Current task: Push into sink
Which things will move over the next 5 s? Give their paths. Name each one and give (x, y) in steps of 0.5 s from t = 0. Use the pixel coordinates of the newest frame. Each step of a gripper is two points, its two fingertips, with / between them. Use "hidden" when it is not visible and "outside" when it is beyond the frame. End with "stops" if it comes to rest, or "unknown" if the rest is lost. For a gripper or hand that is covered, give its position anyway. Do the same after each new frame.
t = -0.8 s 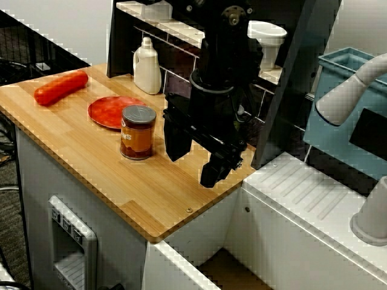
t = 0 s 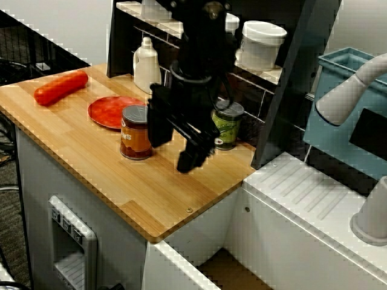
orange can of beans: (138, 132) (138, 132) (138, 132) (138, 132) (138, 132) (138, 132) (138, 132) (138, 132) (138, 133) (143, 136) (148, 141)
black robot gripper: (159, 144)/(186, 171) (117, 109)/(143, 130) (85, 66)/(110, 80) (91, 69)/(115, 84) (96, 71)/(120, 87) (94, 75)/(116, 90) (85, 87)/(102, 101) (89, 97)/(99, 105) (105, 106)/(108, 109) (123, 117)/(127, 119) (133, 120)/(137, 122)

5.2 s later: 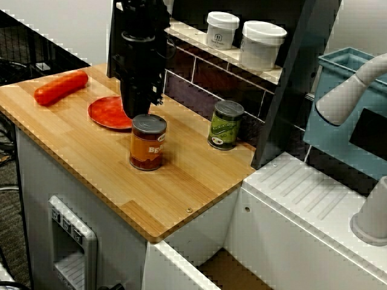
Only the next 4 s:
orange can of beans: (148, 142) (148, 143) (149, 144) (150, 144) (155, 148) (200, 187) (235, 251) (247, 268) (249, 272)
black robot gripper: (132, 115)/(136, 118) (126, 112)/(130, 114) (120, 108)/(125, 111) (118, 119)/(122, 121) (123, 139)/(128, 141) (149, 175)/(154, 178) (158, 184)/(163, 187) (156, 183)/(162, 187) (146, 173)/(169, 193)

